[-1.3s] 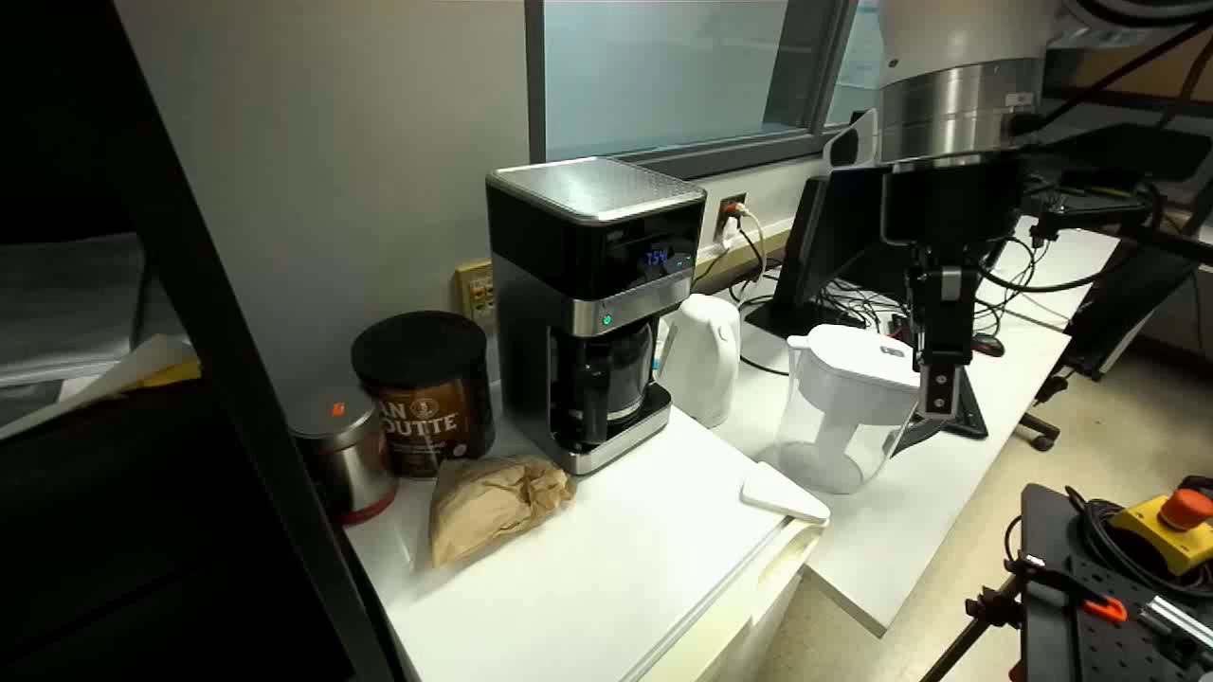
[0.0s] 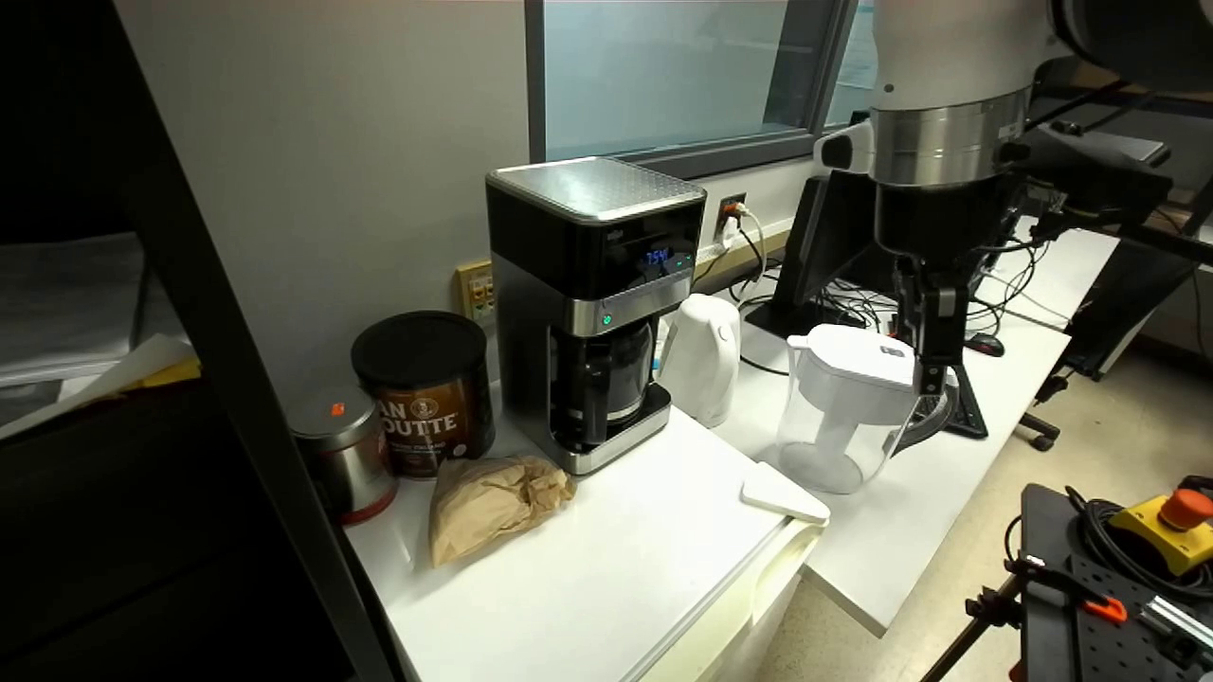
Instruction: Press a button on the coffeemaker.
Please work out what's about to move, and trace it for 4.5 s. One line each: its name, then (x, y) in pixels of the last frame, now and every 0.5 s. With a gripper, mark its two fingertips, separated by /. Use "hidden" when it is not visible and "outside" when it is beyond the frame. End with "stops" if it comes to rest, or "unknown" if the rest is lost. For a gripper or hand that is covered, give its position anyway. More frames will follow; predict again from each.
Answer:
gripper: (908, 334)/(922, 390) (839, 312)/(849, 351) (773, 313)/(774, 316) (748, 289)/(748, 290) (721, 285)/(721, 286) (695, 284)/(695, 285) (681, 285)/(680, 286) (681, 288)/(681, 289) (712, 290)/(712, 291) (748, 290)/(748, 291)

